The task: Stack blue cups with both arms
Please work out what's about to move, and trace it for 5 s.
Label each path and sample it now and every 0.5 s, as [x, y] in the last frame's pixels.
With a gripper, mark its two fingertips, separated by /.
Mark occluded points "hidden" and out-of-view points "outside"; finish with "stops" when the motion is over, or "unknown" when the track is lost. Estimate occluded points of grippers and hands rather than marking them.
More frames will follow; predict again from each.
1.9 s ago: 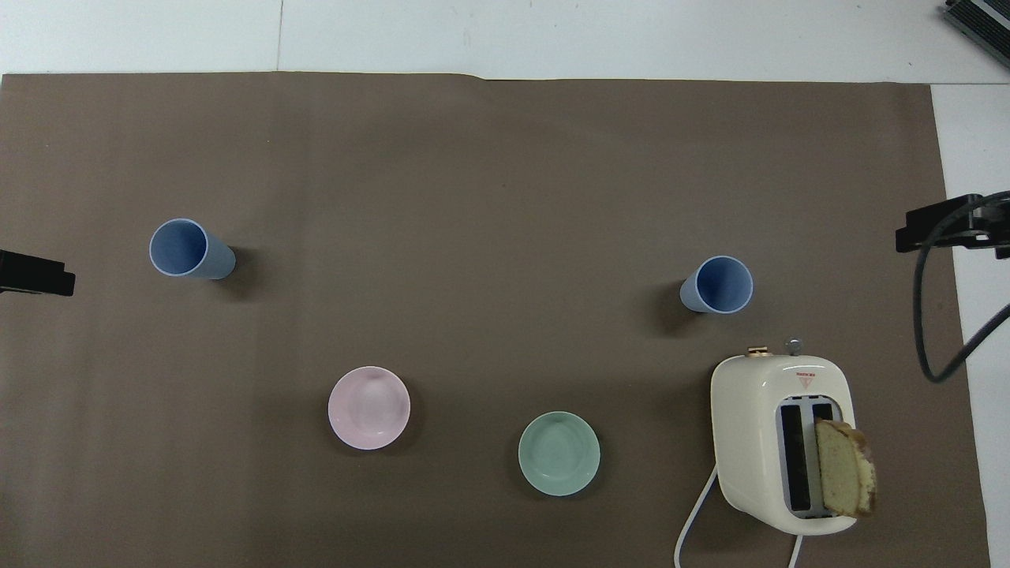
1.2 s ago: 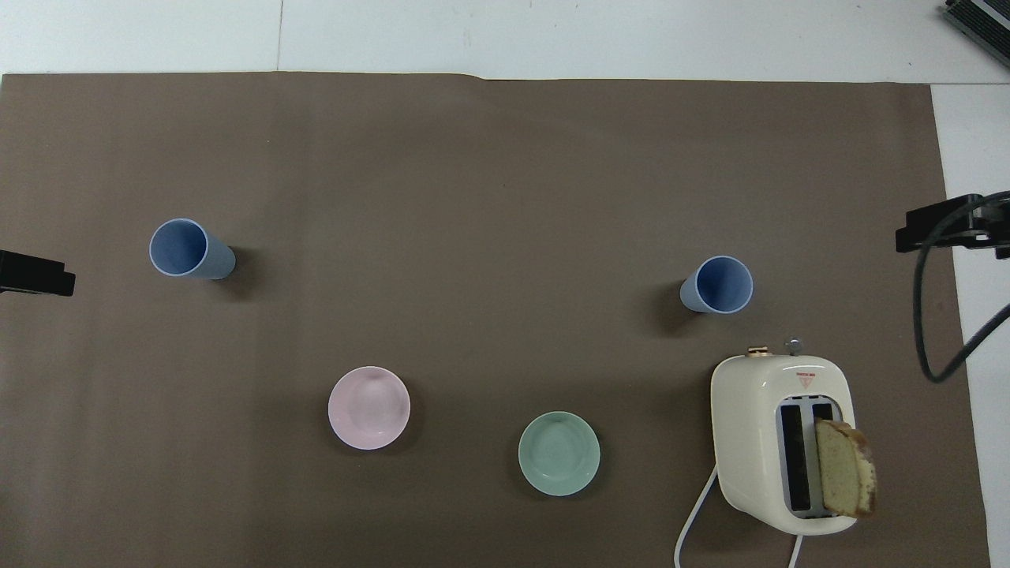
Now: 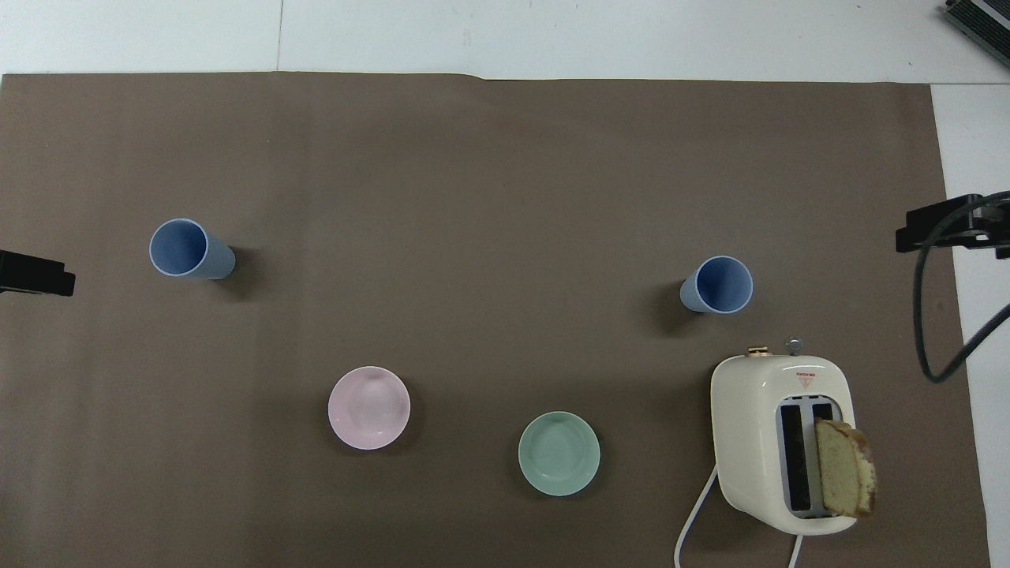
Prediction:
robot's left gripper: [61, 283]/outside [61, 283]/outside [61, 283]/outside [61, 283]/outside [62, 283]/outside [62, 283]/outside [62, 283]/outside [61, 253]/outside [128, 239]/[56, 234] [182, 240]/[121, 238] [185, 251]/[149, 250]

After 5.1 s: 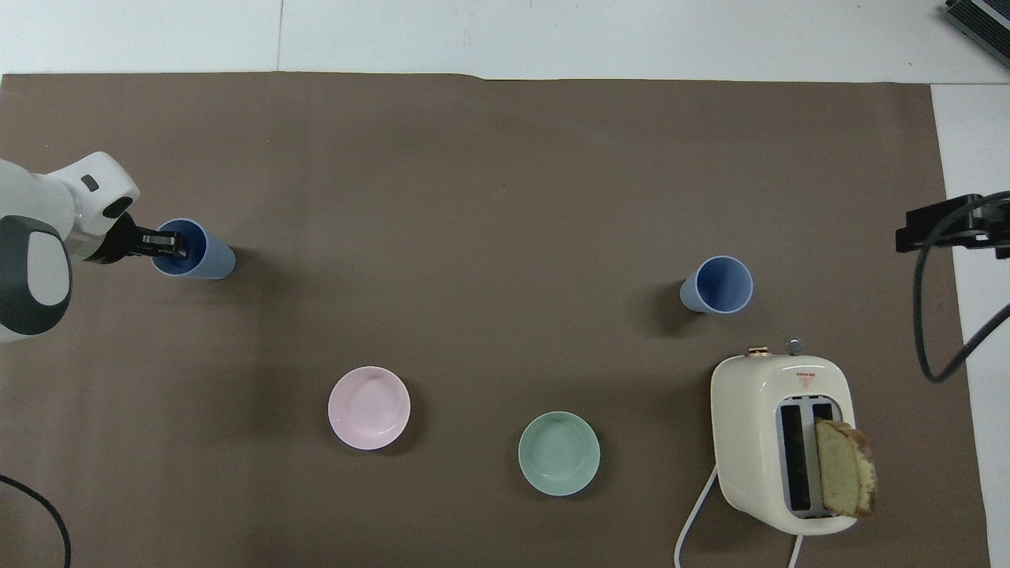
blue cup: [191, 249] [202, 246] [311, 249] [384, 278] [398, 290] stops
robot's left gripper: [181, 251]/[156, 250] [174, 246]/[172, 246] [284, 249]/[282, 249] [373, 283]/[371, 283] [385, 291]/[374, 292] [386, 263]/[328, 269] [257, 254]/[184, 251] [131, 252]/[42, 242] [123, 259]/[34, 248] [119, 260]/[30, 250] [108, 263]/[17, 253]
robot's right gripper: [998, 247]/[904, 241] [998, 247]/[904, 241] [998, 247]/[904, 241] [998, 247]/[904, 241] [998, 247]/[904, 241] [998, 247]/[904, 241] [998, 247]/[904, 241] [998, 247]/[904, 241] [995, 253]/[901, 248] [878, 255]/[804, 252] [793, 273]/[733, 272]

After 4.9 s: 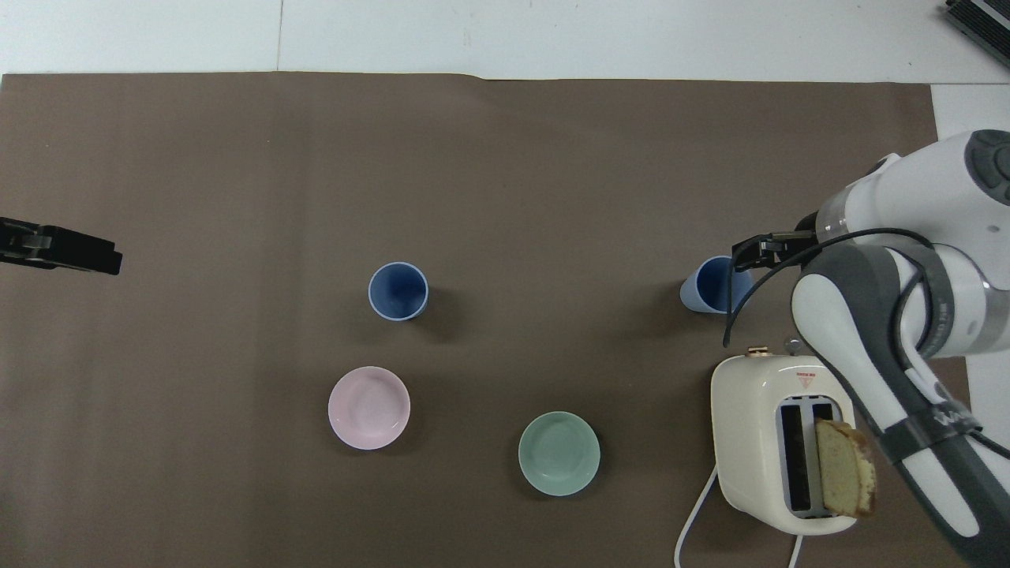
blue cup: [718, 286] [718, 286] [718, 284] [712, 267] [670, 234] [560, 242] [481, 251] [413, 265] [385, 286] stops
robot's right gripper: [801, 267]/[740, 265] [778, 286]/[721, 285] [743, 287]/[725, 287] [739, 269]/[736, 269] [701, 237]/[698, 238] [593, 246]/[590, 246] [520, 257]/[517, 257] [457, 270]/[454, 270] [422, 287]/[419, 288] stops

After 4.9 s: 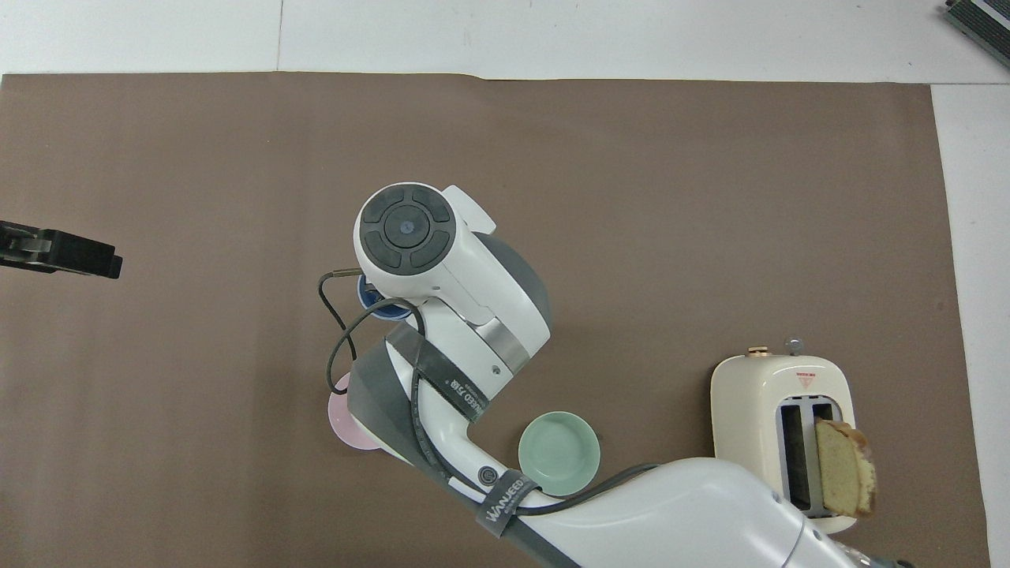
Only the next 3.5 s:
robot's right gripper: [426, 290]/[423, 290] [437, 282]/[412, 282] [479, 273]/[416, 271] [581, 238]/[513, 240] [714, 212]/[634, 214] [852, 203]/[760, 202] [887, 227]/[799, 219] [919, 248]/[832, 240]

